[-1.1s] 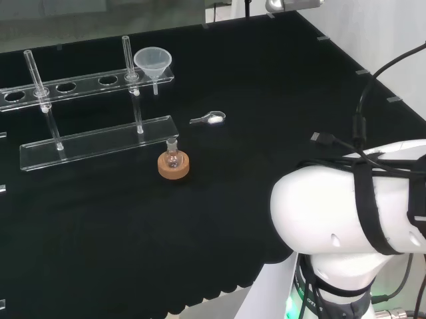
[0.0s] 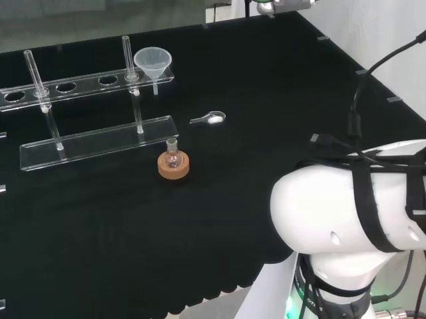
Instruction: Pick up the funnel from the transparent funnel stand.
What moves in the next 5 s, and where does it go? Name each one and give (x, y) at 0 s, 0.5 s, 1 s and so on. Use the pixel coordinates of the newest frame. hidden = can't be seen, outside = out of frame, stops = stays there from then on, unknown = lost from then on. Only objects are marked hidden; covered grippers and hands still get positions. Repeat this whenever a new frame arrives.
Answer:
robot's hand: outside outside outside outside outside (159, 15) (150, 32) (145, 47) (141, 53) (143, 56) (144, 59)

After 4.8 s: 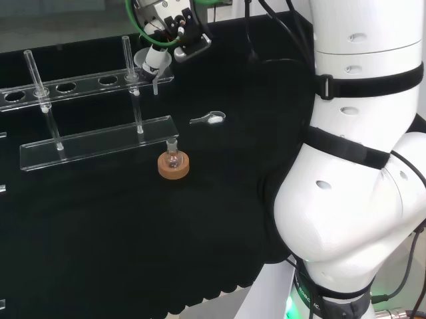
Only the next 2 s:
robot's hand: (144, 58) (146, 60) (148, 60) (148, 61) (154, 65)

